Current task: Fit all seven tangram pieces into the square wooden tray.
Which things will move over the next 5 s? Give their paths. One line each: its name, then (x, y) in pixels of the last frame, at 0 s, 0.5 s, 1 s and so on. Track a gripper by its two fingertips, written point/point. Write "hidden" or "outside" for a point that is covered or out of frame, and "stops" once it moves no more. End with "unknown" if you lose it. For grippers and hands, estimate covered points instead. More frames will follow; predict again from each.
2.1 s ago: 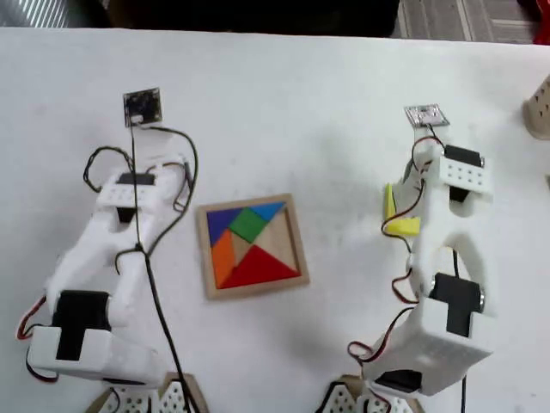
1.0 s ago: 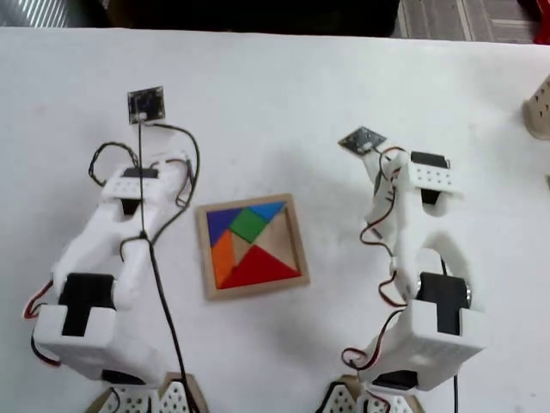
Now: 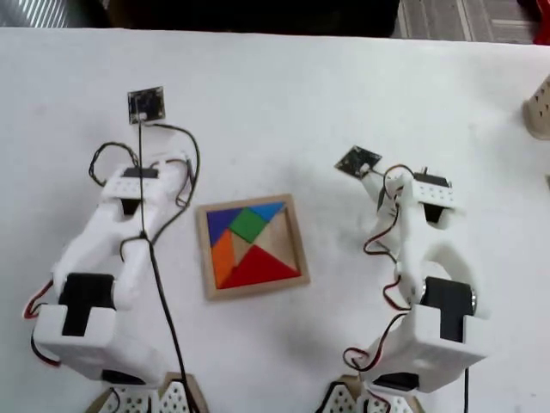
yellow triangle piece: hidden hidden hidden (406, 214) (411, 212) (392, 221) (365, 229) (311, 230) (300, 233) (288, 235) (287, 234)
right gripper: (391, 244)/(414, 222) (394, 241)/(417, 220) (394, 238)/(418, 218) (402, 226)/(421, 209) (410, 220)/(421, 209) (385, 227)/(397, 220) (353, 231)/(366, 227) (303, 226)/(316, 224) (290, 229)/(303, 225) (277, 231)/(291, 226) (288, 224)/(309, 217)

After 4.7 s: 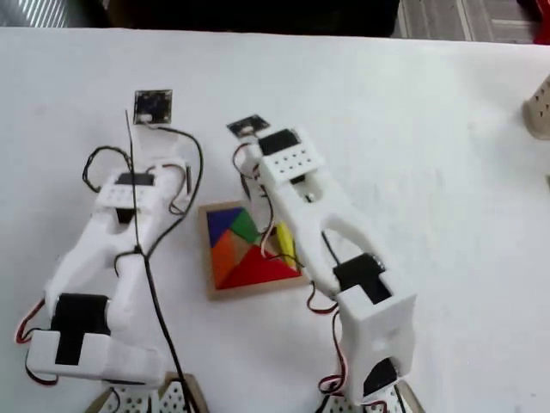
yellow triangle piece: (284, 236) (289, 232) (290, 230) (291, 230) (304, 227) (311, 225) hidden hidden (314, 224) stops
left gripper: (157, 206)/(168, 206) (157, 206)/(168, 206) (182, 211)/(192, 212) (242, 235)/(251, 239) (268, 244)/(278, 249) (269, 237)/(279, 242) (290, 231)/(300, 235) (303, 232)/(314, 236) (297, 233)/(307, 237) (285, 236)/(294, 241) (278, 238)/(288, 243)
right gripper: (272, 232)/(286, 226) (299, 218)/(324, 211) (372, 255)/(399, 255) (392, 273)/(414, 274) (399, 279)/(419, 280) stops

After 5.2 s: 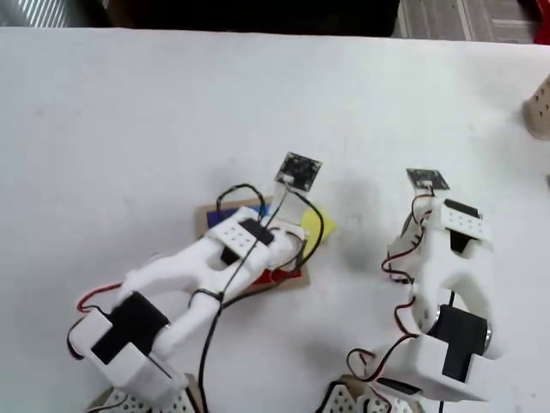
yellow triangle piece: (314, 225) (315, 226) (315, 226) (314, 226) (309, 226) (289, 225) (293, 224) (297, 223) (297, 223) (297, 224) (284, 230)
square wooden tangram tray: (253, 246) (253, 246) (253, 246) (253, 246) (249, 247) (231, 251) (231, 251) (231, 251) (231, 251) (229, 254) (224, 261)
left gripper: (276, 239)/(285, 244) (257, 238)/(266, 242) (213, 230)/(223, 232) (206, 226)/(216, 227) (200, 223)/(211, 224) (192, 221)/(202, 221) stops
right gripper: (398, 278)/(418, 280) (381, 256)/(403, 255) (351, 235)/(375, 232) (320, 235)/(344, 229) (303, 239)/(327, 230) (280, 249)/(304, 237) (290, 244)/(315, 233) (301, 239)/(325, 229) (291, 231)/(315, 221) (287, 225)/(309, 214) (280, 264)/(302, 250)

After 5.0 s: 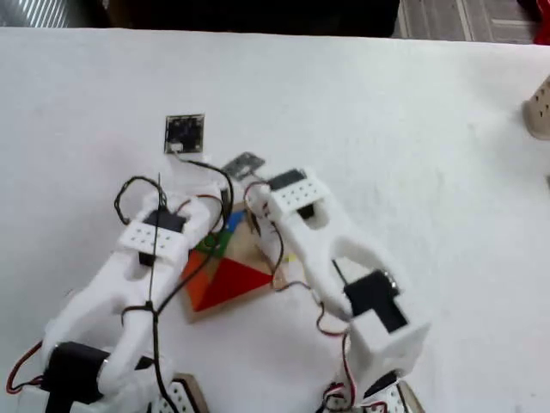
yellow triangle piece: (284, 230) hidden (283, 204) (283, 204) (283, 204) (283, 204) (283, 204) (283, 204) (287, 204) (295, 206) (301, 209)
right gripper: (280, 264)/(302, 250) (294, 258)/(315, 243) (310, 239)/(331, 227) (306, 232)/(327, 219) (296, 234)/(315, 217) (286, 236)/(304, 216) (281, 234)/(298, 213) (280, 229)/(298, 208) (280, 223)/(298, 202) (281, 220)/(299, 200) (287, 222)/(306, 203)

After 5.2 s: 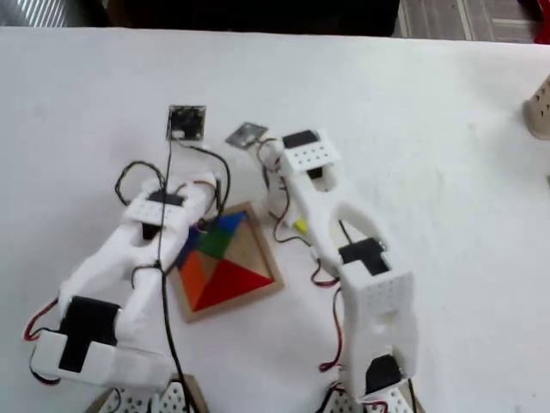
yellow triangle piece: (302, 210) (303, 211) (303, 211) (303, 211) (303, 211) (303, 209) (304, 209) (309, 214) (313, 218) (318, 221) (320, 225)
left gripper: (185, 218)/(195, 219) (173, 215)/(184, 215) (169, 213)/(180, 213) stops
right gripper: (290, 224)/(309, 205) (294, 225)/(314, 207) (294, 225)/(314, 207) (296, 224)/(315, 206) (295, 225)/(314, 207) (294, 216)/(314, 200) (295, 216)/(314, 200) (296, 217)/(316, 202) (298, 219)/(318, 206) (310, 235)/(331, 222) (304, 244)/(326, 232)

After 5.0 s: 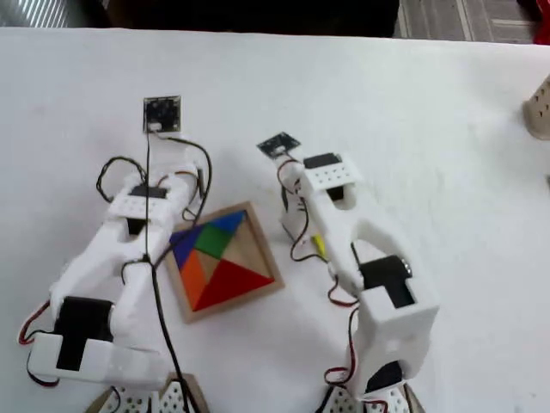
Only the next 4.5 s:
yellow triangle piece: (320, 225) (315, 224) (313, 224) (320, 228) (320, 228) (318, 227) (316, 226) (309, 230) (306, 233) (292, 239)
right gripper: (304, 244)/(326, 232) (302, 240)/(324, 228) (303, 237)/(325, 226) (312, 243)/(334, 232) (313, 239)/(336, 229) (313, 233)/(335, 223) (313, 227)/(335, 218) (300, 238)/(322, 228) (297, 242)/(318, 231) (286, 249)/(307, 237)

